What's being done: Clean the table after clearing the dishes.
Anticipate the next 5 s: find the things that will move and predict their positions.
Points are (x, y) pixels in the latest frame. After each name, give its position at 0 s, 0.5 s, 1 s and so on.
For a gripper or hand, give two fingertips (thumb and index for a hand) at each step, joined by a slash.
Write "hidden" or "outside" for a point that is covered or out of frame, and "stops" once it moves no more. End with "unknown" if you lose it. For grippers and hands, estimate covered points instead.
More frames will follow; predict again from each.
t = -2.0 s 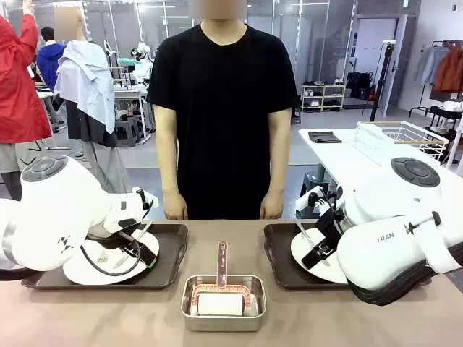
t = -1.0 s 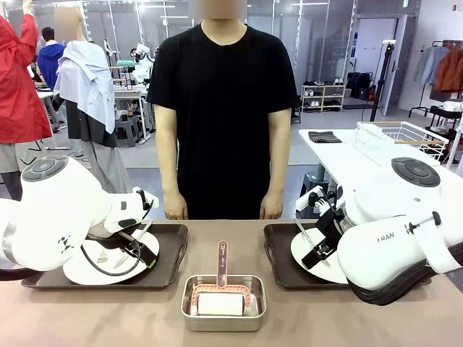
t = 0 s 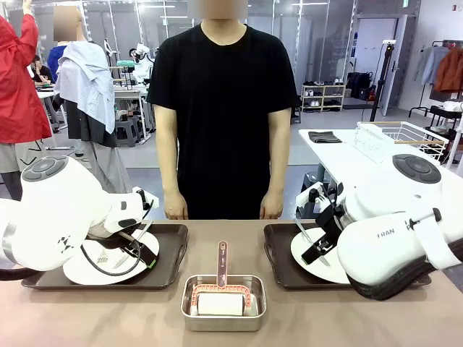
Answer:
dark brown tray: (344, 256) (344, 256) (344, 256) (344, 256) (344, 256) (344, 256) (344, 256) (344, 256) (326, 242) (323, 206) (339, 163)
white plate: (339, 255) (339, 255) (339, 255) (339, 255) (339, 255) (339, 255) (339, 255) (339, 255) (325, 240) (326, 202) (334, 161)
silver knife: (312, 243) (312, 243) (312, 243) (312, 243) (312, 243) (312, 243) (312, 243) (312, 243) (300, 233) (305, 202) (331, 166)
silver fork: hidden hidden (349, 245) (349, 245) (349, 245) (349, 245) (349, 245) (349, 245) (331, 230) (321, 193) (324, 156)
hand on the left: (186, 218)/(179, 222) (186, 218)/(179, 222) (186, 218)/(179, 222) (186, 218)/(179, 222) (187, 218)/(180, 222) (190, 218)/(183, 223) (238, 210)/(234, 216) (263, 222)/(255, 231) (255, 231)/(254, 240) (277, 213)/(273, 220) (323, 173)/(320, 181)
hand on the right: (261, 218)/(268, 221) (261, 218)/(268, 221) (261, 218)/(268, 221) (261, 218)/(268, 221) (261, 218)/(268, 221) (267, 218)/(274, 221) (356, 210)/(366, 212) (373, 228)/(384, 226) (339, 210)/(348, 208) (309, 179)/(317, 177) (301, 150)/(296, 155)
robot's left gripper: (150, 263)/(127, 247) (152, 225)/(134, 222) (53, 188)/(53, 206) outside outside stops
robot's right gripper: (331, 243)/(307, 259) (322, 205)/(300, 209) (374, 210)/(364, 192) outside outside outside stops

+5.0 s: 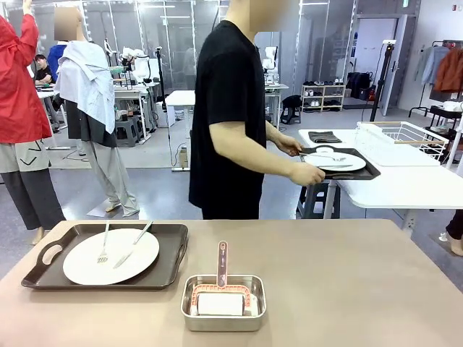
dark brown tray: (339, 163) (340, 158) (341, 153) (343, 153) (344, 153) (344, 153) (344, 153) (344, 153) (344, 153) (344, 153) hidden
white plate: (334, 161) (336, 156) (339, 151) (340, 151) (341, 151) (342, 151) (342, 151) (342, 151) (342, 151) hidden hidden
silver knife: (331, 166) (334, 160) (337, 153) hidden hidden hidden hidden hidden hidden hidden hidden
silver fork: (324, 156) (328, 152) (332, 148) hidden hidden hidden hidden hidden hidden hidden hidden
hand on the left: (323, 173)/(320, 181) (331, 166)/(327, 173) (339, 159)/(335, 166) (340, 160)/(336, 167) (339, 153)/(335, 161) (341, 145)/(339, 150) outside outside outside outside outside
hand on the right: (301, 150)/(296, 155) outside outside outside (319, 127)/(316, 132) outside outside outside outside outside outside
robot's right gripper: outside outside (410, 193)/(396, 178) (333, 206)/(317, 207) (331, 210)/(315, 211) (329, 207)/(314, 210) (280, 193)/(271, 200) (245, 204)/(241, 211) (233, 218)/(230, 225) (229, 229)/(225, 235) (225, 240)/(220, 244)

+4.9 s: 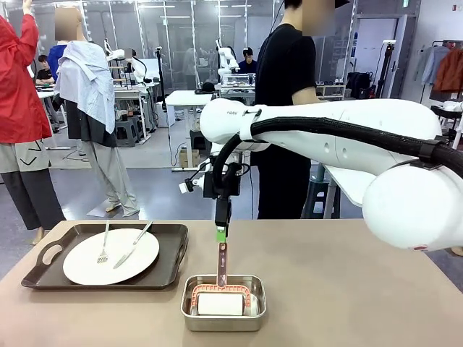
pink lint roller: (221, 286) (221, 286) (221, 286) (221, 286) (221, 286) (223, 279) (228, 252) (246, 220) (270, 215) (275, 215) (275, 223)
dark gray cloth: hidden hidden hidden hidden hidden hidden (343, 121) (342, 112) hidden hidden hidden
hand on the left: outside (378, 103)/(381, 108) outside outside outside outside (338, 114)/(336, 121) (345, 107)/(343, 113) outside outside outside
robot's right gripper: (225, 237)/(220, 242) (225, 253)/(221, 257) (225, 262)/(220, 266) (222, 267)/(221, 267) (220, 265)/(219, 266) (221, 263)/(220, 264) (229, 233)/(227, 235) (247, 199)/(243, 200) (284, 194)/(278, 194) (287, 196)/(280, 195) (290, 199)/(284, 198)

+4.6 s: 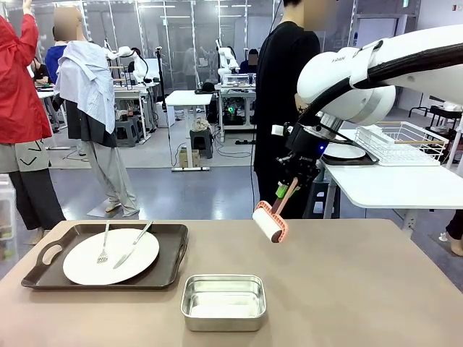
pink lint roller: (275, 215) (275, 224) (274, 234) (274, 245) (283, 249) (320, 249) (354, 249) (383, 248) (407, 243) (411, 230) (410, 229)
white plate: (342, 151) hidden hidden hidden hidden (339, 129) (353, 131) (358, 123) (362, 117) (365, 116) (372, 113)
dark gray cloth: hidden hidden hidden (334, 127) (329, 120) (347, 124) (354, 126) (354, 114) (355, 105) (359, 105) (355, 113)
hand on the left: outside outside outside outside outside (345, 125)/(340, 133) (352, 127)/(345, 135) (352, 121)/(344, 128) (353, 116)/(345, 123) (357, 114)/(348, 121) (365, 110)/(356, 118)
hand on the right: outside outside outside outside outside (339, 120)/(345, 121) outside outside (344, 106)/(347, 101) (345, 107)/(351, 106) (344, 113)/(350, 111)
robot's right gripper: (287, 196)/(280, 195) (294, 202)/(287, 200) (298, 222)/(292, 218) (291, 235)/(285, 231) (301, 238)/(295, 234) (339, 237)/(333, 234) (376, 235)/(369, 233) (408, 233)/(400, 233) (419, 226)/(411, 226) (419, 211)/(410, 211) (421, 211)/(412, 212)

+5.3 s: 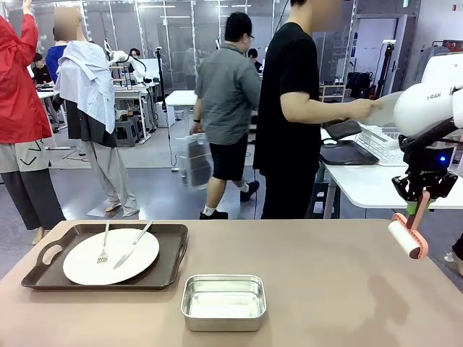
pink lint roller: (410, 229) (410, 229) (406, 223) (371, 195) (290, 184) (239, 214) (235, 230) (229, 246) (224, 267) (223, 280) (223, 287)
white plate: (385, 109) hidden hidden (418, 130) stops
dark gray cloth: (343, 129) (338, 141) (335, 150) (332, 148) (325, 138) (325, 137) (325, 137) (325, 137) (325, 137) hidden hidden
hand on the left: (381, 106)/(372, 114) outside outside outside (378, 144)/(374, 153) (301, 180)/(309, 182) (300, 179)/(307, 181) (302, 177)/(310, 179) (288, 180)/(296, 182) (261, 187)/(260, 190) (212, 192)/(205, 196)
hand on the right: (329, 124)/(337, 123) outside outside outside outside outside outside outside outside (290, 169)/(292, 172) (275, 181)/(278, 186)
robot's right gripper: (421, 211)/(412, 212) (421, 211)/(412, 212) (421, 211)/(412, 212) (381, 172)/(374, 174) (294, 164)/(290, 170) (241, 194)/(239, 199) (238, 210)/(237, 216) (235, 222)/(234, 228) (222, 246)/(221, 251) (221, 259)/(220, 263) (219, 267)/(219, 272)

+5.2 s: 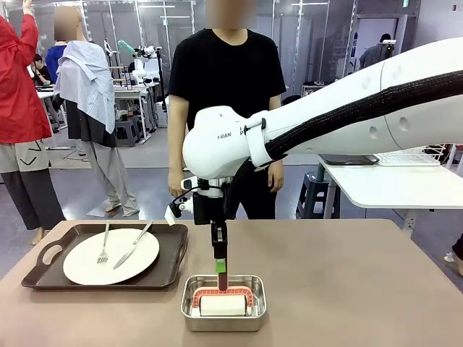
hand on the left: (184, 194)/(179, 198) (191, 202)/(186, 206) (198, 209)/(193, 213) (187, 214)/(181, 218) (176, 216)/(170, 220) (184, 216)/(178, 220) (184, 217)/(178, 221) (184, 218)/(179, 221) (184, 218)/(179, 221) (175, 216)/(171, 220) (152, 211)/(151, 219)
hand on the right: (269, 187)/(273, 192) (275, 200)/(279, 206) (281, 214)/(284, 219) (265, 214)/(268, 219) (250, 214)/(255, 219) (261, 215)/(266, 219) (259, 216)/(265, 220) (258, 216)/(264, 220) (258, 216)/(263, 220) (249, 215)/(253, 219) (228, 212)/(228, 218)
robot's right gripper: (220, 267)/(220, 272) (219, 253)/(219, 271) (221, 247)/(220, 265) (221, 246)/(220, 264) (221, 246)/(220, 264) (221, 246)/(220, 264) (237, 199)/(226, 208) (286, 196)/(269, 183) (373, 229)/(366, 206) (448, 252)/(443, 224) outside

